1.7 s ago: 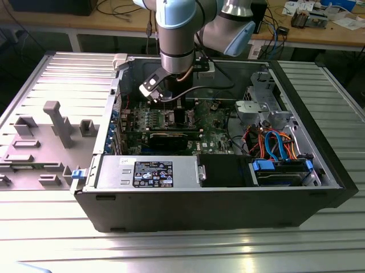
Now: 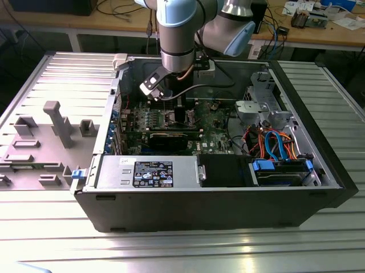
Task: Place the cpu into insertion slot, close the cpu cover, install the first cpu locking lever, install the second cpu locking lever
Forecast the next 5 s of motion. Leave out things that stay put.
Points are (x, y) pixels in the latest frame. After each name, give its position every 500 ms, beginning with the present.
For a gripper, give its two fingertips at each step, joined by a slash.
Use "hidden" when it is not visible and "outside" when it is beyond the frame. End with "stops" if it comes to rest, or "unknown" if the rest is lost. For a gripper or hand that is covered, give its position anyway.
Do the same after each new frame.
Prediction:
gripper: (180, 125)/(179, 109) (180, 125)/(179, 110) (180, 125)/(179, 110) (180, 125)/(179, 110) (180, 124)/(179, 111) (180, 125)/(179, 112) (180, 124)/(179, 111) (180, 123)/(179, 113) (180, 122)/(180, 114) (180, 120)/(180, 117) (180, 118)/(180, 118)

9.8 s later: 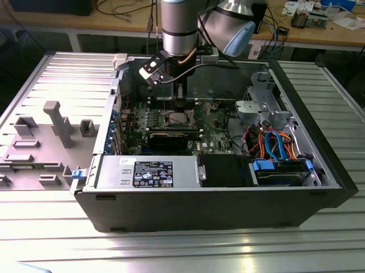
gripper: (180, 112)/(180, 112) (180, 111)/(180, 111) (180, 111)/(180, 111) (180, 110)/(180, 110) (180, 109)/(180, 108) (180, 108)/(180, 108) (180, 108)/(180, 108) (180, 107)/(180, 107) (180, 107)/(180, 107) stops

